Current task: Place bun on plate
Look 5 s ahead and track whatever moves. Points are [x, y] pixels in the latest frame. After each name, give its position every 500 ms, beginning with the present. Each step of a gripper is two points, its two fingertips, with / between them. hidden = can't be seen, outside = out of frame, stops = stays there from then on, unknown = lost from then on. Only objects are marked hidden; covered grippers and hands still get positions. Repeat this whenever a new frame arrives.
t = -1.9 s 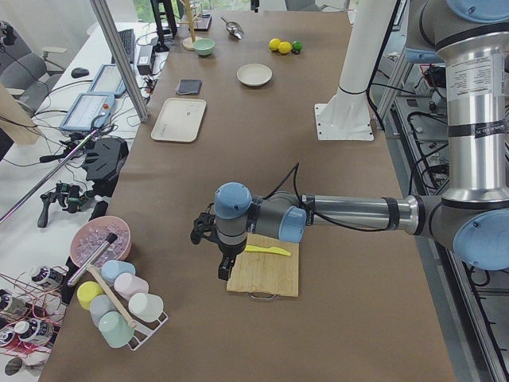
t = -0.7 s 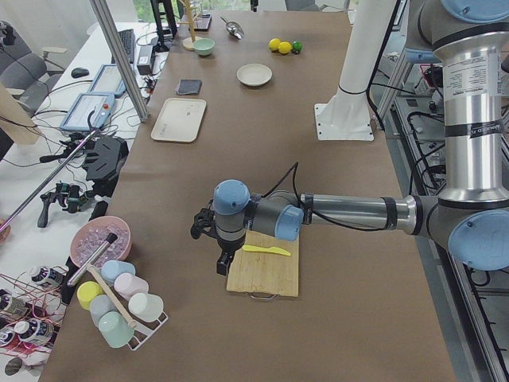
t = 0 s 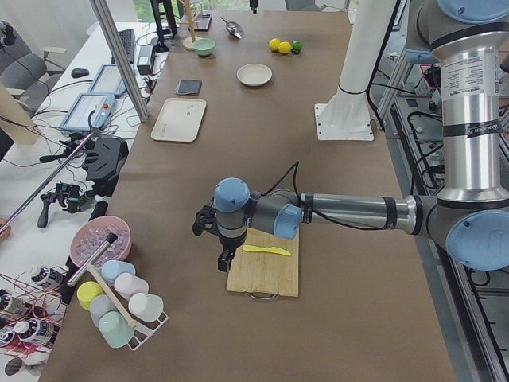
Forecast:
round cream plate: [254, 75] [254, 75] [254, 75] [254, 75] [253, 75] [252, 75] [248, 80] [251, 93] [256, 109] [257, 114] [257, 119]
left gripper: [223, 271]/[225, 267] [222, 264]/[224, 260] [221, 256]/[224, 252] [220, 252]/[223, 248] [220, 252]/[223, 248] [220, 250]/[222, 246] [217, 245]/[220, 241] [218, 232]/[220, 228] [222, 215]/[222, 211] [233, 219]/[233, 214] [244, 225]/[245, 219]
right gripper: [254, 14]/[254, 12] [254, 25]/[254, 23] [254, 36]/[254, 33] [254, 51]/[254, 49] [253, 59]/[253, 57] [252, 67]/[252, 65] [249, 70]/[249, 68] [252, 82]/[252, 80] [259, 98]/[259, 96] [260, 103]/[260, 101] [261, 107]/[261, 105]

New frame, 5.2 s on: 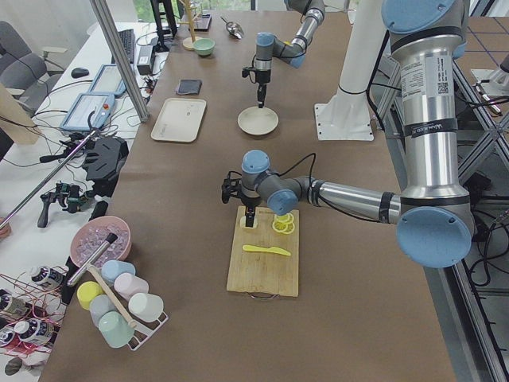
small pale bun: [249, 222] [249, 222] [248, 222] [244, 197] [240, 165] [250, 135] [258, 120] stops
left gripper: [249, 227]/[250, 221] [253, 231]/[254, 223] [253, 228]/[254, 221] [249, 203]/[250, 196] [245, 169]/[246, 164] [254, 139]/[255, 133] [261, 124]/[262, 119] [260, 123]/[261, 118] [260, 117]/[261, 113] [248, 130]/[249, 126] [230, 172]/[228, 167]
right gripper: [261, 109]/[261, 107] [260, 107]/[260, 104] [258, 105]/[259, 102] [252, 89]/[252, 86] [243, 67]/[243, 64] [240, 50]/[240, 48] [242, 42]/[242, 40] [244, 39]/[244, 37] [244, 37]/[244, 34] [244, 31]/[244, 28] [245, 22]/[245, 20]

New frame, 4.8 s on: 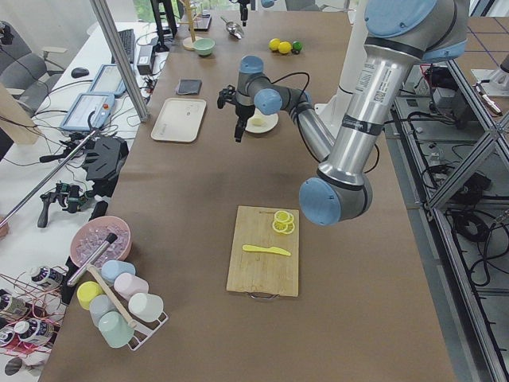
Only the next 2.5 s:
left gripper: [238, 142]/[239, 138] [221, 205]/[217, 199] [218, 244]/[214, 239] [218, 266]/[215, 262] [218, 270]/[216, 265] [218, 272]/[216, 267]
right gripper: [244, 26]/[244, 24] [245, 18]/[245, 16] [245, 16]/[245, 13] stops

